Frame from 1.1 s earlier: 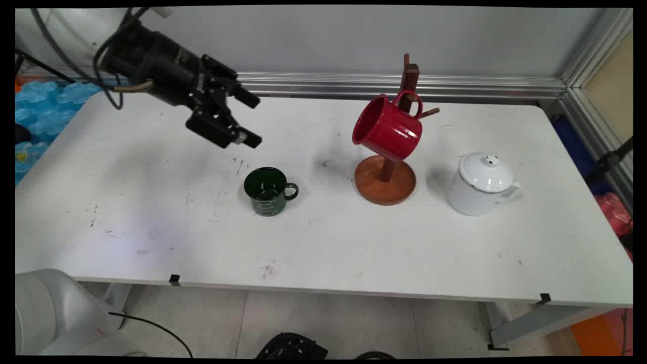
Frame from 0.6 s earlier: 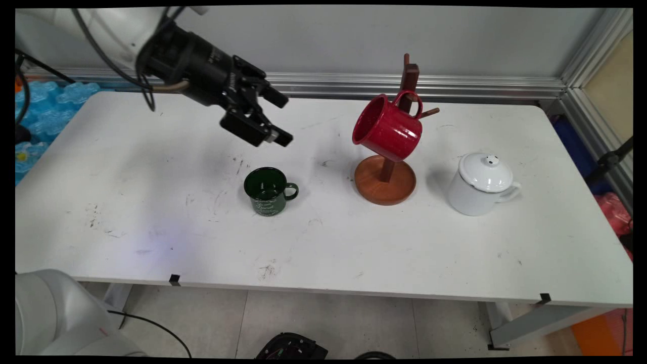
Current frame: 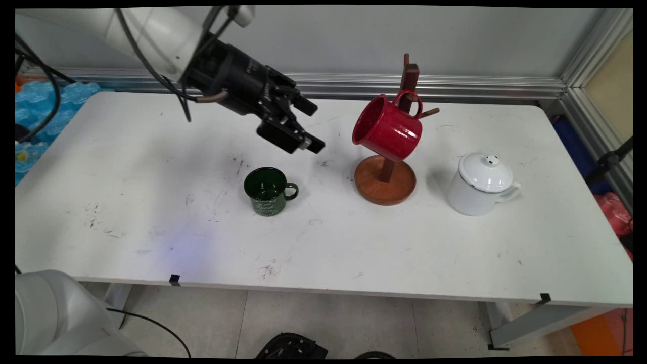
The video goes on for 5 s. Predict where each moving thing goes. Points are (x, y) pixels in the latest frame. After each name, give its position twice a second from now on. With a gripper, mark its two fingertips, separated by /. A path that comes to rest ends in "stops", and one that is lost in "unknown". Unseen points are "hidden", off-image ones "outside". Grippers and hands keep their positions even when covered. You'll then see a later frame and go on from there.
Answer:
red mug: (388, 127) (388, 127) (388, 127) (388, 127) (388, 127) (390, 128) (398, 129) (407, 126) stops
black robot gripper: (322, 148)/(315, 110) (346, 150)/(338, 115) (367, 153)/(357, 119) (383, 158)/(371, 123) (397, 160)/(384, 127) (403, 159)/(393, 136) (405, 155)/(401, 147) (411, 153)/(408, 145) (415, 155)/(412, 147) (414, 157)/(411, 149) (410, 156)/(407, 147)

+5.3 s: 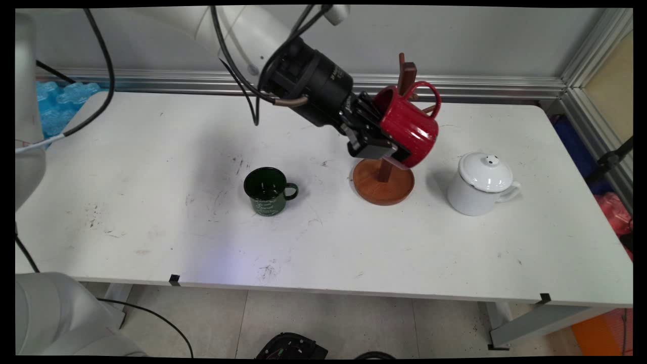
red mug: (405, 124) (367, 108) (331, 90) (310, 77) (292, 74) (283, 87) (273, 101) (265, 114) (258, 124) (258, 130) (259, 135)
black robot gripper: (407, 156)/(404, 147) (369, 138)/(366, 130) (334, 118)/(331, 110) (313, 104)/(310, 97) (295, 98)/(293, 92) (283, 110)/(282, 104) (272, 124)/(272, 118) (262, 135)/(263, 129) (254, 144)/(255, 138) (254, 149)/(255, 143) (253, 155)/(256, 145)

